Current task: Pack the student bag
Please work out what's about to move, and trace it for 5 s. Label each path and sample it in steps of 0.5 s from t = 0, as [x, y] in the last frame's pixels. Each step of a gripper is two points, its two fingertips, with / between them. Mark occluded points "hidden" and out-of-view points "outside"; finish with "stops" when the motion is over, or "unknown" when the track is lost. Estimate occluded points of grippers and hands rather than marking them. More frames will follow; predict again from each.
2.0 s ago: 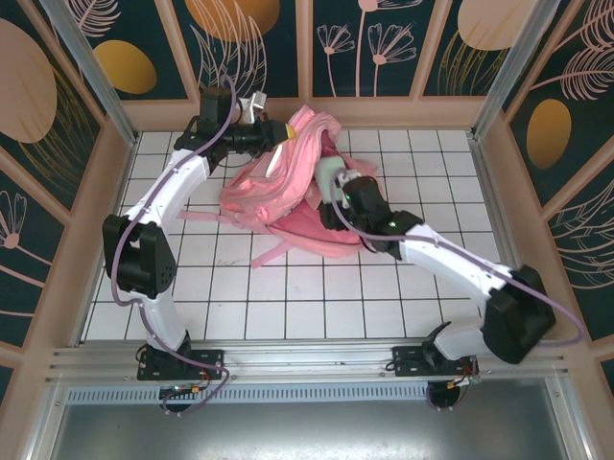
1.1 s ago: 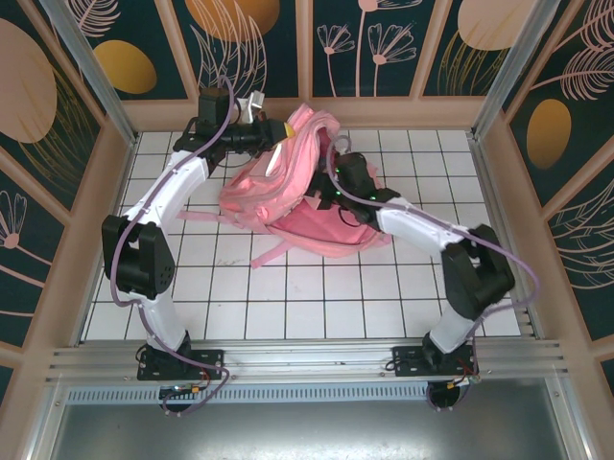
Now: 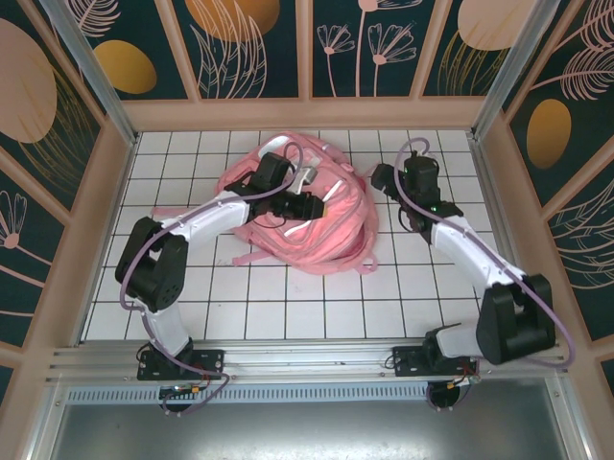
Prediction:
pink backpack: [299, 202] [296, 207] [288, 208] [281, 209] [275, 210] [275, 214] [275, 214] [286, 209] [303, 202] stops
robot's left gripper: [320, 212]/[324, 212] [260, 216]/[272, 213] [191, 241]/[201, 226] [217, 203]/[225, 192] [216, 167]/[233, 157] [202, 209]/[220, 197] [206, 254]/[224, 243] [218, 260]/[235, 248] [226, 200]/[246, 190] [255, 242]/[270, 236] [280, 259]/[287, 248]
robot's right gripper: [382, 171]/[408, 184] [350, 173]/[369, 182] [342, 203]/[358, 209] [321, 229]/[337, 233] [291, 255]/[314, 255] [331, 210]/[354, 215] [327, 163]/[345, 170] [343, 178]/[350, 181] [371, 207]/[382, 212] [354, 216]/[366, 219] [350, 239]/[356, 245]

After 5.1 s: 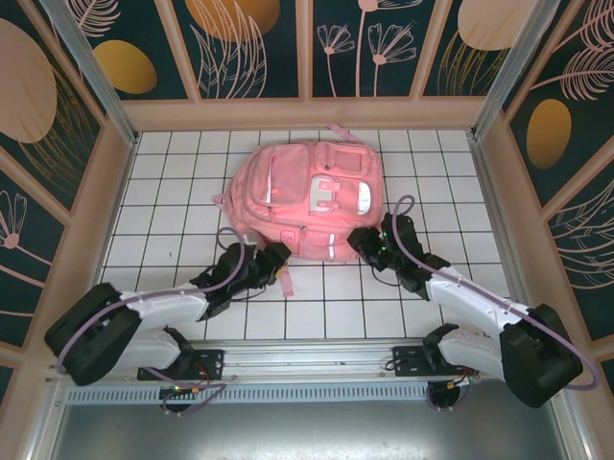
robot's left gripper: [285, 262]/[291, 251] [295, 268]/[299, 259] [296, 261]/[298, 255] [294, 256]/[295, 254] [289, 256]/[289, 255] [283, 257]/[283, 257] [289, 252]/[291, 251] [287, 261]/[301, 259] [270, 261]/[285, 263] [253, 253]/[270, 256] [251, 257]/[268, 260]
robot's right gripper: [350, 237]/[355, 243] [352, 240]/[356, 245] [354, 241]/[356, 246] [350, 244]/[353, 249] [344, 243]/[349, 249] [344, 247]/[345, 248] [348, 242]/[349, 242] [347, 242]/[349, 243] [342, 241]/[349, 244] [357, 236]/[373, 247] [356, 244]/[356, 244]

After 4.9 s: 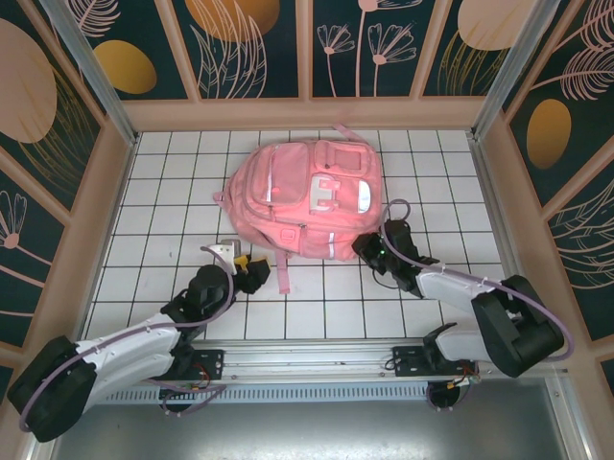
robot's left gripper: [251, 257]/[267, 259] [259, 256]/[279, 260] [271, 251]/[286, 249] [280, 261]/[288, 254] [281, 253]/[286, 247] [280, 249]/[283, 243] [281, 245]/[283, 242] [281, 240]/[281, 239] [280, 242]/[280, 242] [280, 247]/[280, 247] [280, 251]/[282, 250]
robot's right gripper: [356, 243]/[359, 247] [352, 237]/[353, 237] [347, 228]/[347, 228] [345, 222]/[345, 223] [344, 223]/[344, 223] [344, 222]/[344, 223] [343, 223]/[343, 223] [342, 224]/[342, 224] [348, 229]/[348, 230] stops

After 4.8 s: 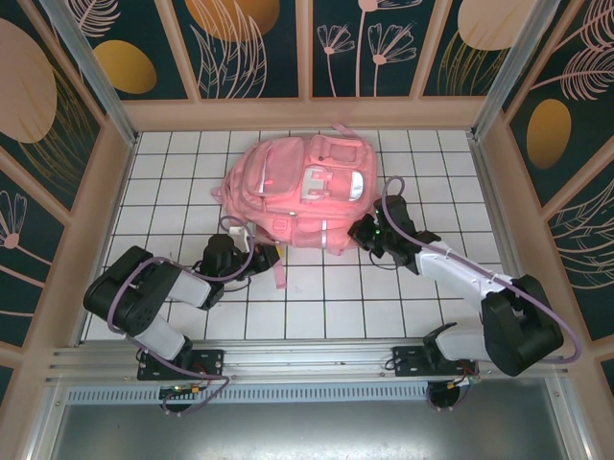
pink backpack: [301, 192] [301, 192] [301, 192] [300, 193] [303, 194] [312, 194] [322, 194] [325, 195] stops
robot's right gripper: [352, 231]/[352, 231] [352, 230]/[352, 230] [352, 230]/[352, 230] [354, 230]/[355, 230] [361, 229]/[362, 229] [388, 220]/[389, 220] [403, 206]/[405, 208] [358, 198]/[376, 208] [306, 241]/[320, 250] [314, 243]/[323, 258] [315, 243]/[315, 243]

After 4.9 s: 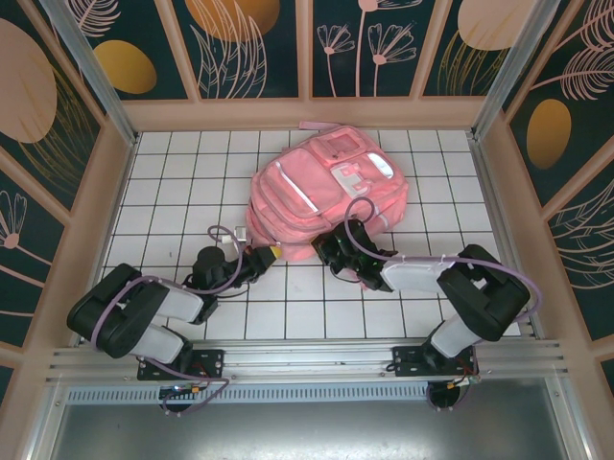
pink backpack: [326, 195] [330, 197] [334, 198] [339, 198] [335, 194] [331, 192] [331, 191] [331, 191] [334, 194] [343, 199] [347, 203]
robot's left gripper: [280, 253]/[280, 253] [279, 252]/[279, 252] [280, 253]/[280, 253] [282, 254]/[282, 254] [285, 253]/[285, 253] [291, 240]/[291, 240] [291, 241]/[291, 241] [288, 244]/[289, 244] [292, 246]/[292, 246] [295, 249]/[295, 248] [293, 252]/[293, 252]
robot's right gripper: [314, 243]/[314, 243] [326, 245]/[326, 245] [353, 246]/[354, 246] [381, 243]/[381, 243] [380, 229]/[380, 229] [385, 199]/[398, 212] [326, 234]/[337, 247] [331, 238]/[332, 239] [347, 241]/[347, 241] [366, 243]/[367, 243] [382, 244]/[382, 244]

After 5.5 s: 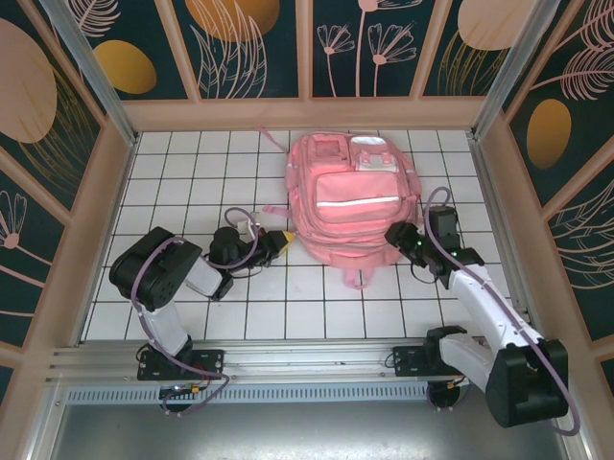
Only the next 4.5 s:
pink backpack: [352, 199] [352, 199] [353, 200] [353, 201] [352, 200] [353, 202] [353, 204] [353, 206] [355, 209] [357, 210]
robot's left gripper: [292, 238]/[292, 237] [291, 237]/[291, 237] [299, 242]/[299, 242] [298, 241]/[298, 241] [298, 240]/[298, 240] [302, 240]/[302, 240] [298, 243]/[298, 243] [294, 239]/[296, 229] [285, 232]/[298, 229] [305, 250]/[315, 248]
robot's right gripper: [390, 233]/[403, 243] [329, 245]/[346, 259] [306, 231]/[324, 236] [317, 266]/[332, 249] [325, 249]/[326, 249] [335, 252]/[335, 251] [331, 254]/[332, 253] [334, 258]/[335, 257] [343, 257]/[344, 256] [346, 258]/[347, 257]

